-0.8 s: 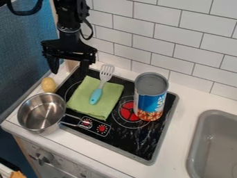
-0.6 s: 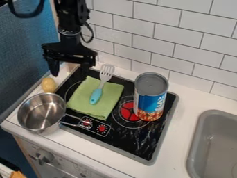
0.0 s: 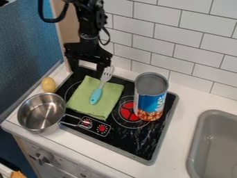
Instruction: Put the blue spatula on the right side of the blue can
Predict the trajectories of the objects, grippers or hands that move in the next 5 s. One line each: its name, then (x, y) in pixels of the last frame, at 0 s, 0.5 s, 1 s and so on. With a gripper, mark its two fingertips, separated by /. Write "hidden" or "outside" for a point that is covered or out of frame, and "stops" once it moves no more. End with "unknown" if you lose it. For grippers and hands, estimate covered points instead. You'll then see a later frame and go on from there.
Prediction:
spatula with blue handle: (102, 84) (102, 84) (102, 84) (100, 84) (96, 78) (97, 81) (106, 91) (124, 111) (144, 121) (164, 127) (176, 133)
black robot gripper: (74, 71)/(99, 77) (80, 85)/(104, 91) (83, 95)/(107, 103) (87, 100)/(100, 104) (84, 95)/(96, 98) (87, 99)/(100, 101) (99, 111)/(115, 111) (125, 136)/(143, 134) (143, 145)/(160, 145) (158, 150)/(175, 153) (165, 152)/(183, 158)

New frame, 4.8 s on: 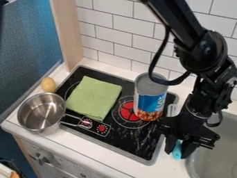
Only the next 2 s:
spatula with blue handle: (176, 132) (176, 134) (176, 137) stops
black robot gripper: (168, 153)/(183, 158) (161, 150)/(182, 159) (153, 147)/(181, 159) (138, 125)/(168, 139) (117, 89)/(146, 106)

